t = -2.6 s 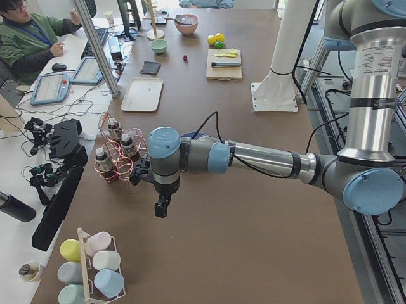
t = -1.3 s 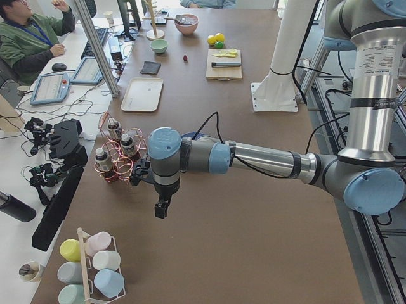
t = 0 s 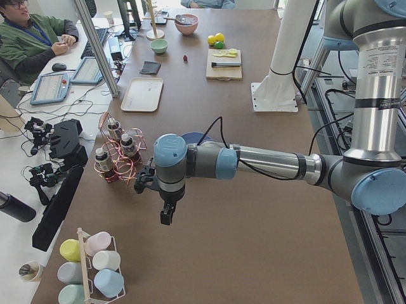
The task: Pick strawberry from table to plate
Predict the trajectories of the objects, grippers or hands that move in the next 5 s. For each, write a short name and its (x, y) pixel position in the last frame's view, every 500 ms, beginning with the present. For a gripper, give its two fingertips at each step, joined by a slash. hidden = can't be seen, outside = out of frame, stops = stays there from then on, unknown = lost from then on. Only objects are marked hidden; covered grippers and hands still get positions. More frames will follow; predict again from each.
robot's left gripper: (169, 221)/(177, 198) (169, 221)/(177, 198) (169, 221)/(177, 198) (168, 218)/(176, 195) (168, 218)/(176, 196) (167, 216)/(176, 193) (157, 193)/(166, 172) (155, 176)/(165, 157) (160, 167)/(167, 148) (167, 166)/(172, 149) (178, 165)/(182, 149)
robot's right gripper: (196, 0)/outside (196, 0)/outside (196, 0)/outside (196, 0)/outside outside outside outside (193, 1)/outside (189, 9)/(189, 5) (187, 21)/(189, 17) (188, 23)/(189, 20)

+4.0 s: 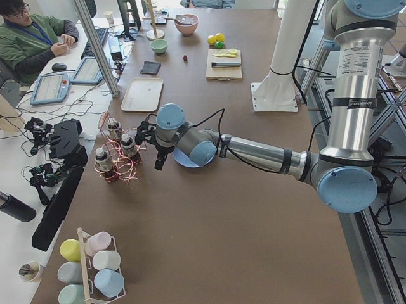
blue plate: (194, 149) (194, 149) (194, 149) (194, 149) (194, 149) (195, 148) (198, 144) (195, 128) (189, 108) (188, 94) (196, 91)
robot's left gripper: (160, 166)/(167, 148) (167, 166)/(173, 149) (178, 165)/(183, 149) (181, 171)/(186, 156) (184, 170)/(188, 157) (185, 167)/(188, 159) (189, 160)/(189, 159) (187, 145)/(187, 144) (178, 121)/(178, 121) (185, 102)/(186, 101) (200, 98)/(200, 97)
robot's right gripper: (189, 10)/(189, 5) (187, 21)/(189, 18) (187, 23)/(189, 20) (187, 24)/(189, 20) (187, 24)/(189, 20) (187, 24)/(189, 20) (187, 24)/(189, 20) (186, 24)/(188, 20) (183, 28)/(185, 24) (180, 39)/(183, 34) (184, 50)/(186, 44)

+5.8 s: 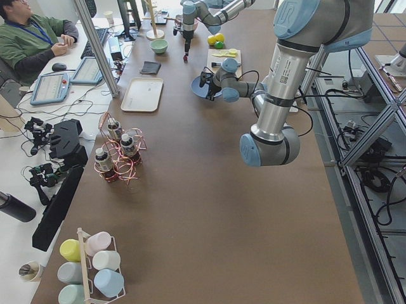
red strawberry: (185, 58) (185, 58) (185, 58) (185, 58) (184, 57) (183, 55) (183, 55) (185, 57) (196, 72) (204, 83) (209, 89)
robot's left gripper: (207, 99)/(207, 99) (207, 100)/(207, 99) (207, 100)/(207, 100) (207, 100)/(207, 100) (207, 100)/(207, 100) (206, 103)/(207, 95) (194, 106)/(197, 94) (176, 115)/(183, 104) (159, 127)/(168, 116) (157, 149)/(165, 136) (154, 168)/(164, 154)
robot's right gripper: (188, 57)/(189, 50) (187, 59)/(188, 52) (185, 62)/(186, 55) (184, 62)/(185, 56) (184, 60)/(184, 58) (182, 58)/(183, 56) (181, 55)/(181, 53) (185, 61)/(186, 59) (196, 77)/(196, 74) (205, 87)/(204, 84) (207, 92)/(207, 89)

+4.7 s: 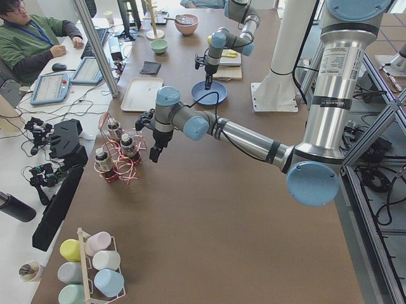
robot's left gripper: (156, 160)/(165, 146) (153, 174)/(164, 159) (149, 184)/(162, 167) (148, 186)/(161, 169) (148, 185)/(162, 168) (152, 191)/(165, 173) (157, 198)/(169, 179) (160, 201)/(171, 181) (164, 216)/(173, 193) (169, 223)/(177, 200) (168, 224)/(176, 200)
robot's right gripper: (206, 90)/(206, 87) (207, 93)/(207, 90) (209, 96)/(209, 93) (207, 96)/(207, 90) (202, 85)/(203, 77) (193, 56)/(193, 49) (190, 29)/(189, 23) (194, 10)/(193, 5) (199, 2)/outside (202, 2)/outside (200, 0)/outside

